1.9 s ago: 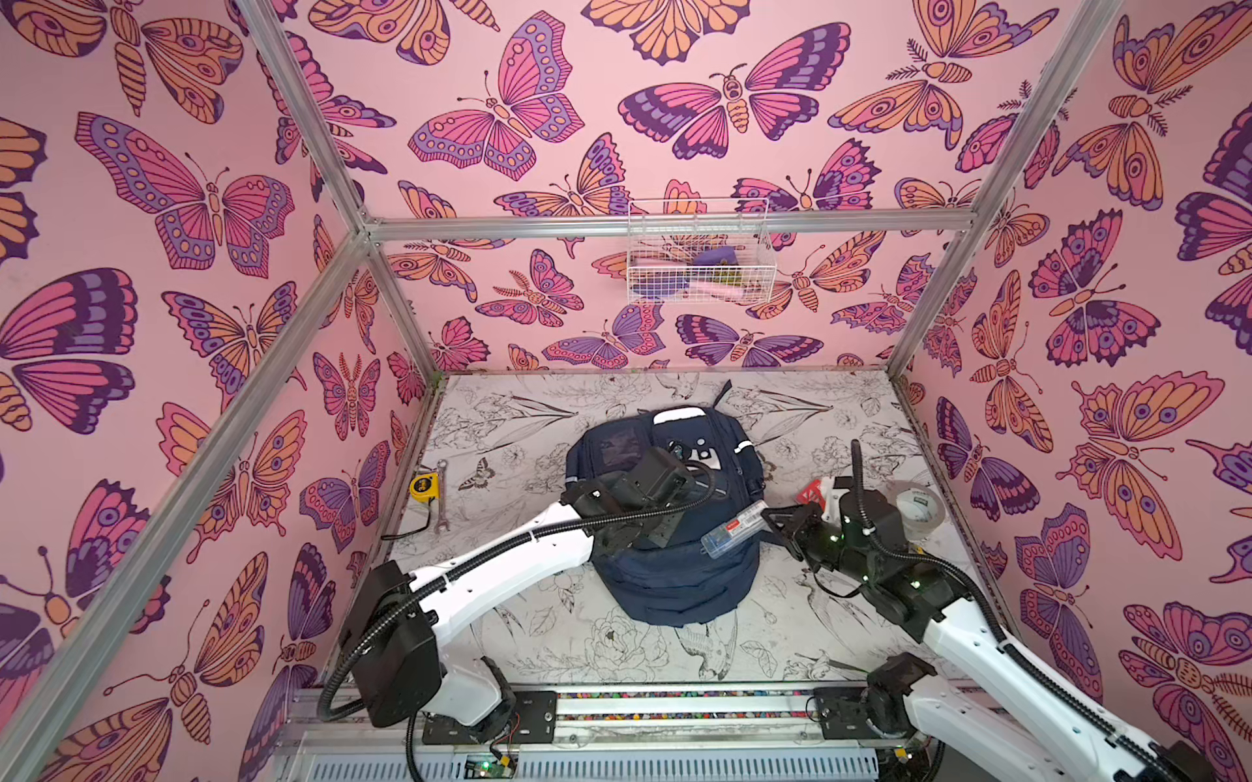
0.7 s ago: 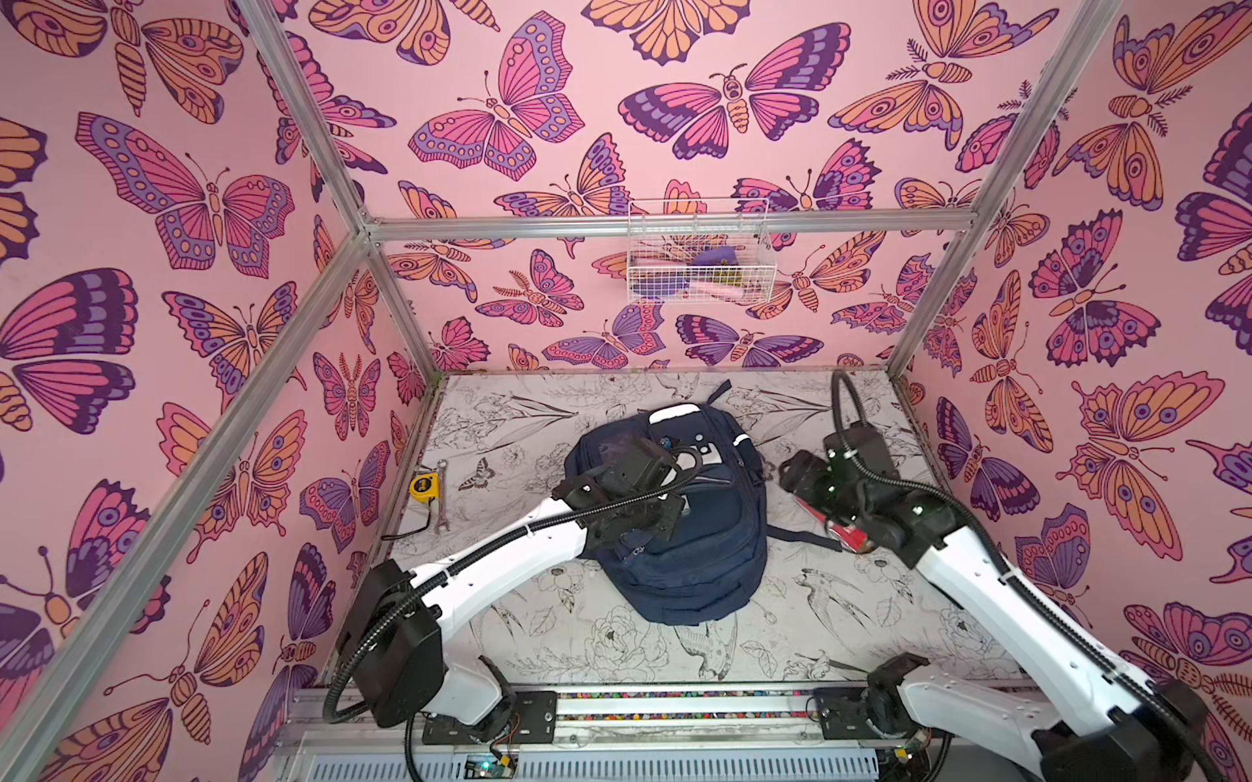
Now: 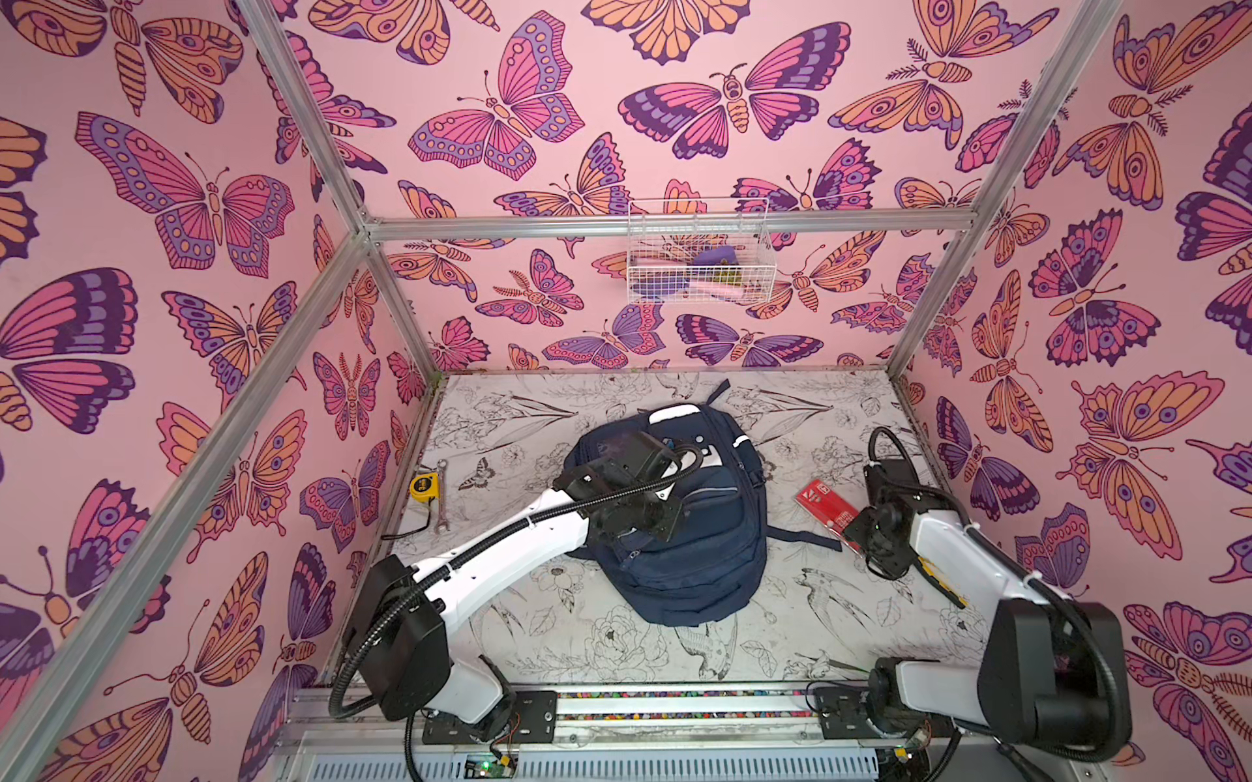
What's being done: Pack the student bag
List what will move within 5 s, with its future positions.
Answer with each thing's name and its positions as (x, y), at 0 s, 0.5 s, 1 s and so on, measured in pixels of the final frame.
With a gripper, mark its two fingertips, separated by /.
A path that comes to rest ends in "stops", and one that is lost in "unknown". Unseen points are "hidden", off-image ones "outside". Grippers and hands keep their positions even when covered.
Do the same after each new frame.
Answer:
flat red packet: (833, 514) (832, 512) (826, 500) (822, 499) (822, 496) (822, 494) (821, 494) (816, 498) (806, 484) (782, 472) (718, 467)
robot's left gripper: (670, 513)/(682, 518) (664, 512)/(695, 525) (670, 514)/(692, 524) (667, 511)/(693, 522) (662, 506)/(691, 518) (664, 508)/(691, 518) (665, 508)/(690, 518) (662, 506)/(693, 518) (645, 500)/(681, 503) (682, 489)/(706, 483) (711, 481)/(717, 476)
robot's right gripper: (856, 539)/(884, 564) (851, 535)/(865, 562) (858, 537)/(859, 538) (852, 509)/(866, 531) (830, 513)/(839, 537) (838, 505)/(841, 522) (855, 506)/(859, 517) (859, 505)/(859, 505) (852, 477)/(852, 477) (810, 431)/(810, 431) (742, 425)/(742, 425)

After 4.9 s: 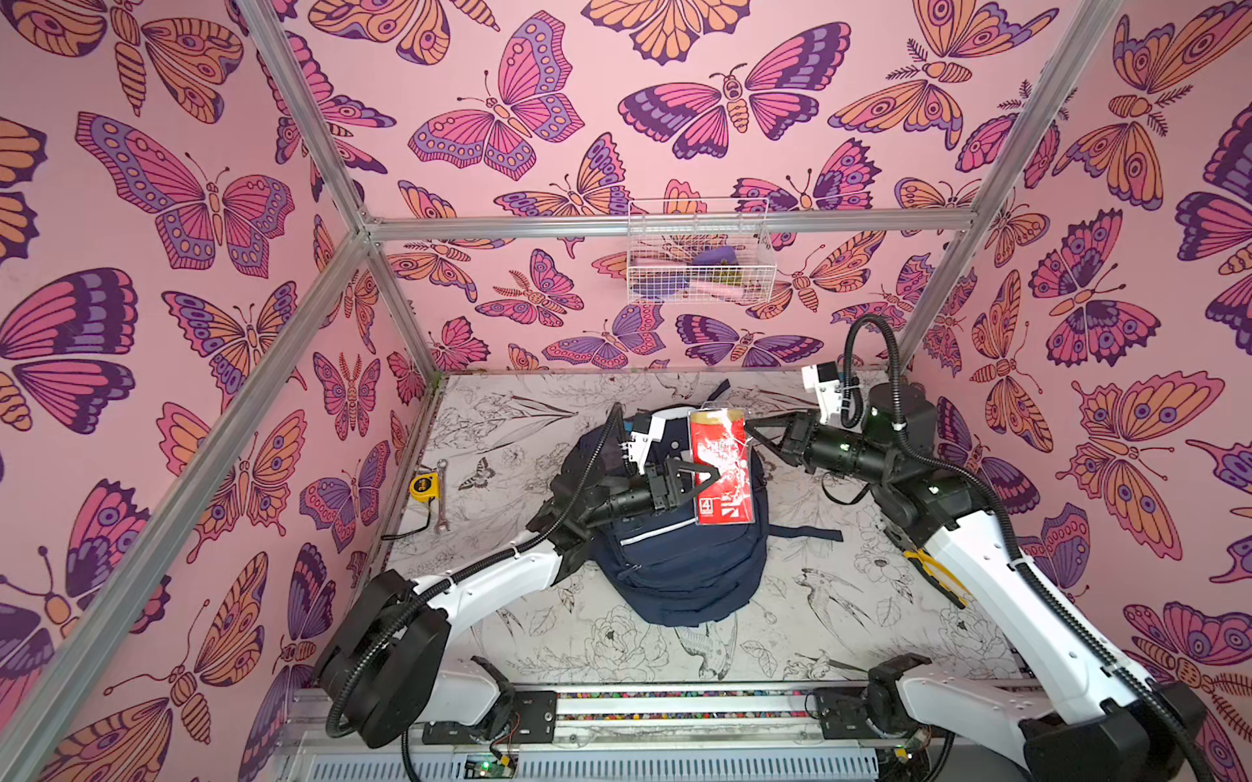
flat red packet: (720, 467) (710, 467) (708, 489) (708, 502) (718, 478) (714, 459) (708, 452) (703, 464) (698, 475) (733, 480) (783, 490)
robot's left gripper: (709, 480)/(718, 474) (708, 481)/(708, 480) (700, 504)/(700, 504) (699, 519)/(699, 519) (665, 484)/(680, 484) (658, 498)/(681, 490) (677, 471)/(683, 466) (668, 472)/(668, 472) (670, 490)/(670, 490) (619, 474)/(646, 474) (654, 490)/(696, 509)
robot's right gripper: (747, 426)/(747, 426) (737, 424)/(741, 430) (744, 452)/(747, 456) (727, 473)/(727, 473) (736, 451)/(737, 451) (760, 445)/(760, 445) (740, 433)/(740, 434) (737, 443)/(741, 454) (733, 469)/(733, 469) (757, 475)/(757, 475) (820, 485)/(820, 485)

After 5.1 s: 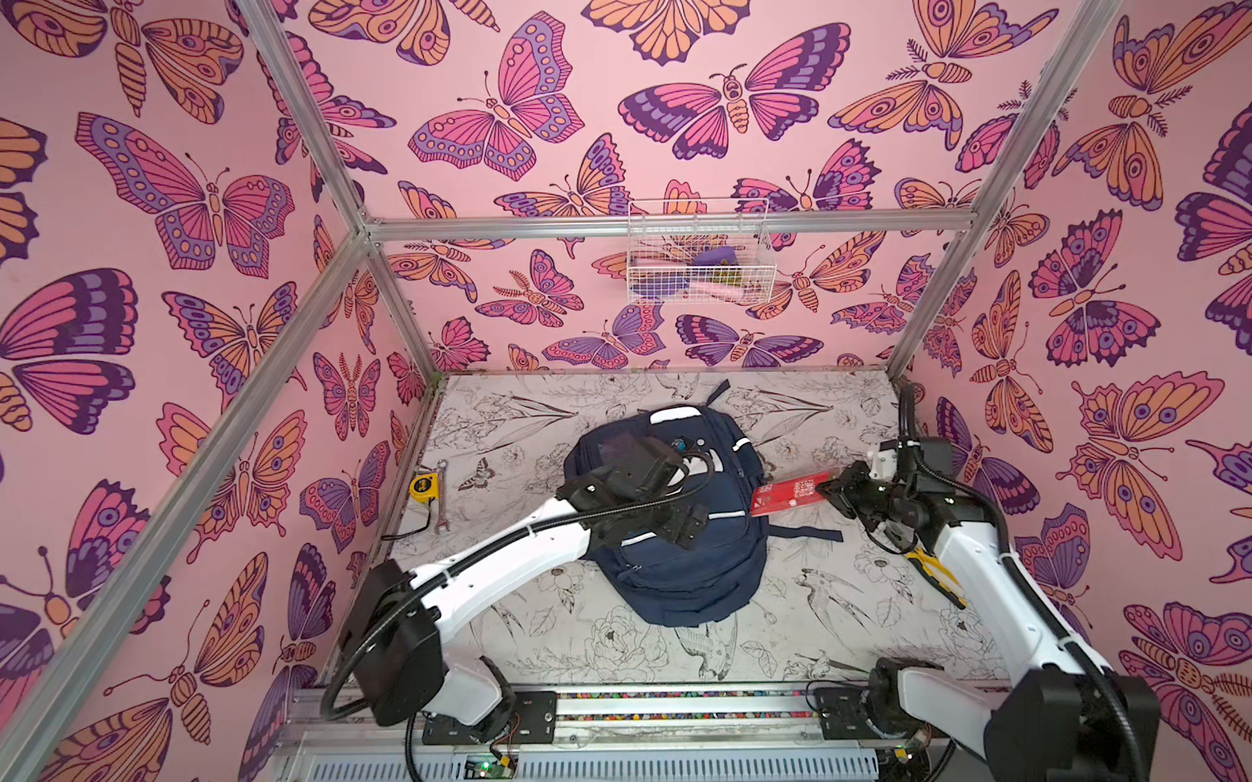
flat red packet: (794, 493) (800, 454) (812, 436) (806, 496) (775, 521) (728, 518) hidden (689, 518) (691, 516) (690, 519) hidden
robot's left gripper: (663, 495)/(705, 520) (680, 502)/(715, 540) (675, 504)/(712, 544) (673, 525)/(694, 548) (687, 499)/(688, 500) (688, 496)/(689, 497) (687, 495)/(687, 496) (689, 498)/(690, 499) (687, 502)/(688, 502) (680, 500)/(697, 504) (614, 500)/(646, 486)
robot's right gripper: (817, 487)/(818, 487) (827, 451)/(827, 451) (840, 439)/(840, 439) (834, 490)/(834, 490) (804, 523)/(804, 524) (741, 505)/(742, 505) (689, 488)/(696, 496) (703, 490)/(721, 504) (728, 489)/(741, 497) (739, 534)/(739, 534) (722, 547)/(740, 548)

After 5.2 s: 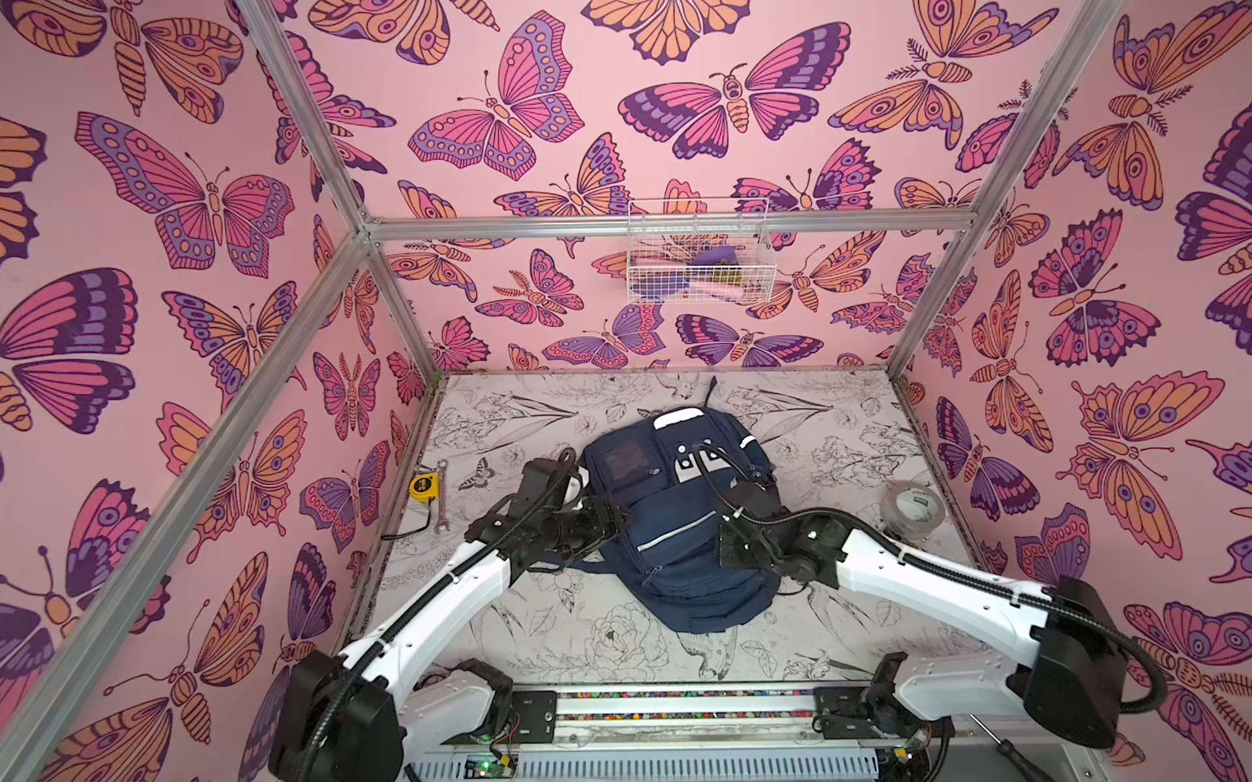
navy backpack: (687, 516) (687, 516) (687, 515) (693, 501) (698, 491) (698, 489) (700, 488) (700, 487) (699, 488) (680, 491) (666, 494)
robot's left gripper: (608, 535)/(635, 517) (632, 547)/(649, 528) (643, 549)/(649, 539) (656, 529)/(657, 526) (670, 513)/(671, 510) (670, 514)/(672, 512) (675, 511)/(676, 509) (678, 512)/(679, 509) (675, 514)/(676, 511) (631, 509)/(632, 507) (590, 500)/(598, 484)
robot's right gripper: (718, 543)/(732, 544) (707, 524)/(720, 524) (706, 525)/(717, 525) (710, 516)/(724, 516) (707, 537)/(738, 534) (674, 536)/(708, 536) (681, 534)/(707, 536) (691, 538)/(700, 539) (696, 541)/(699, 542) (737, 531)/(739, 531) (710, 535)/(713, 535)

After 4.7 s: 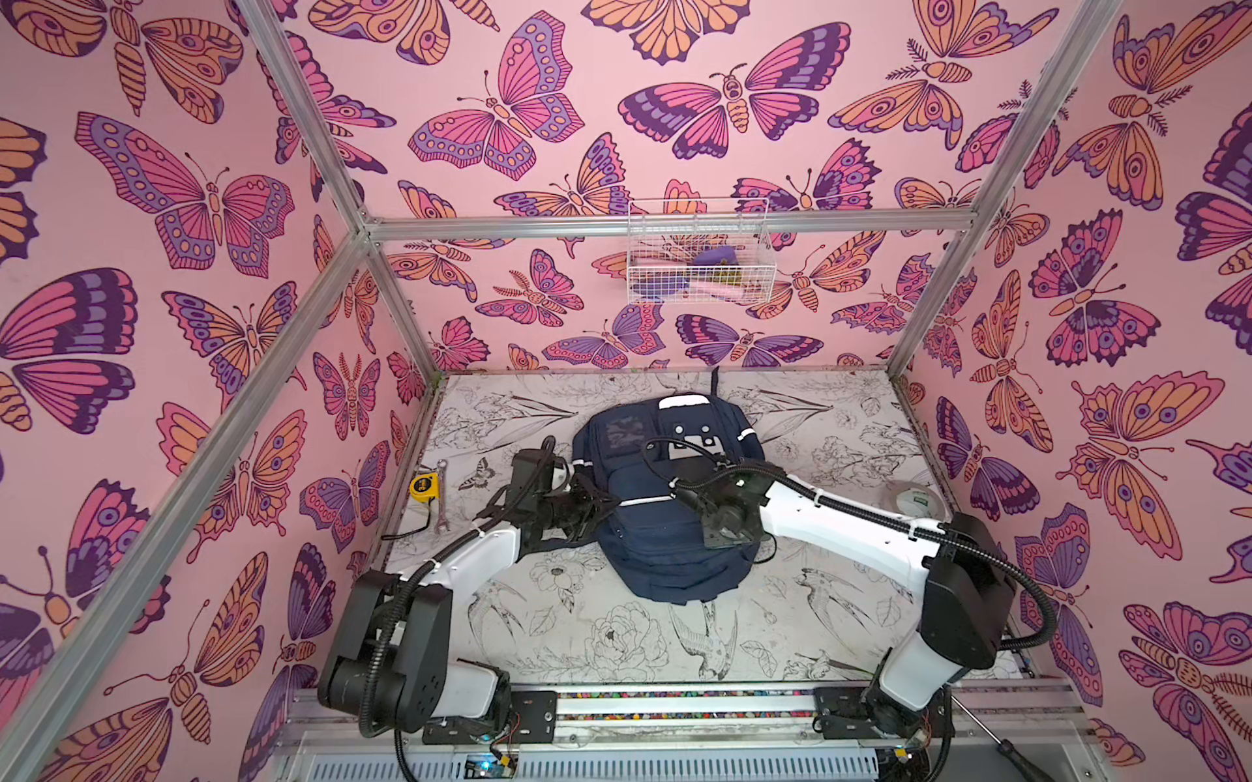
robot's left gripper: (616, 504)/(618, 501) (581, 501)/(593, 479) (614, 538)/(634, 508) (640, 526)/(654, 505) (646, 517)/(647, 517) (655, 513)/(656, 513) (642, 509)/(643, 508) (659, 528)/(680, 506) (678, 518)/(690, 502) (675, 515)/(676, 514) (660, 519)/(660, 519)
robot's right gripper: (736, 530)/(738, 529) (707, 536)/(709, 535) (694, 535)/(696, 534) (692, 539)/(695, 539) (720, 526)/(723, 526) (744, 502)/(746, 501) (731, 489)/(732, 489) (735, 496)/(737, 496) (717, 509)/(719, 508) (726, 507)/(728, 506) (714, 499)/(717, 498)

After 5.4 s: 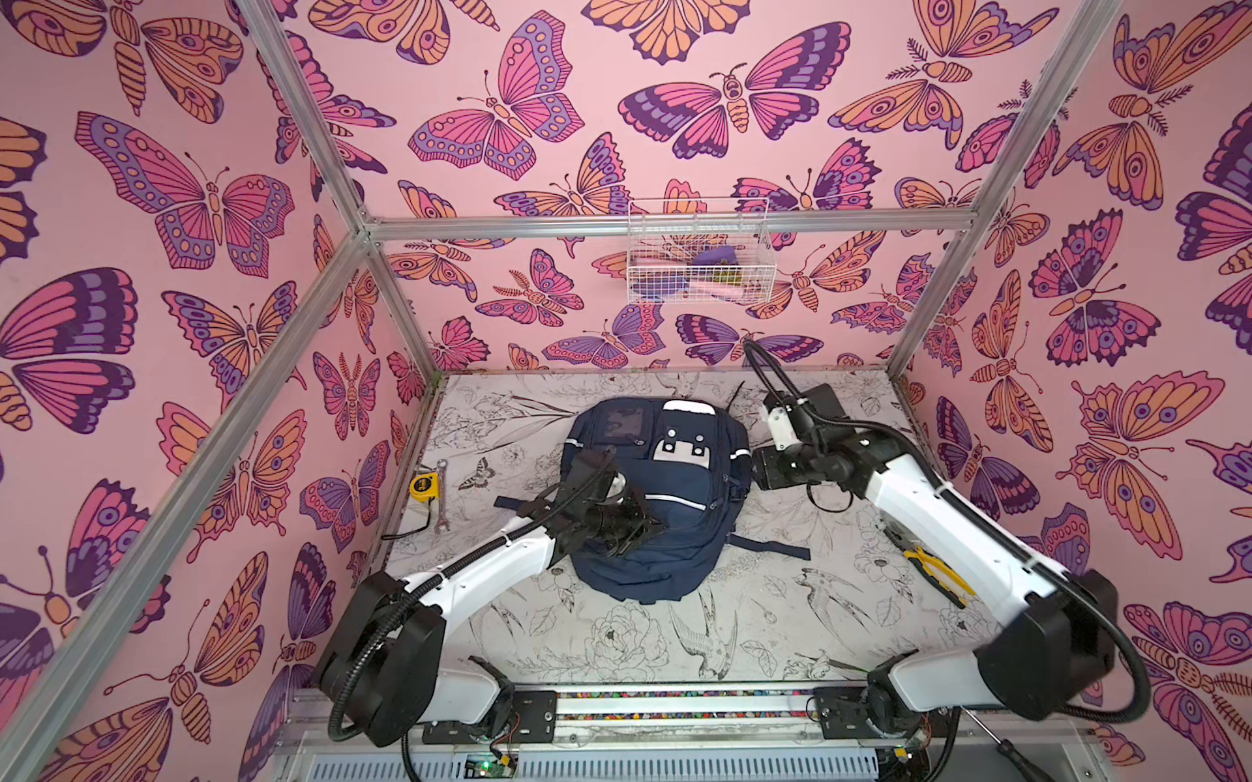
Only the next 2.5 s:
robot's left gripper: (667, 526)/(667, 526) (694, 536)/(712, 517) (521, 470)/(573, 458) (455, 499)/(502, 486) (439, 499)/(486, 481) (440, 497)/(487, 480)
robot's right gripper: (748, 471)/(773, 467) (793, 502)/(822, 508) (863, 503)/(912, 521) (834, 481)/(883, 492) (824, 473)/(872, 481) (824, 473)/(871, 481)

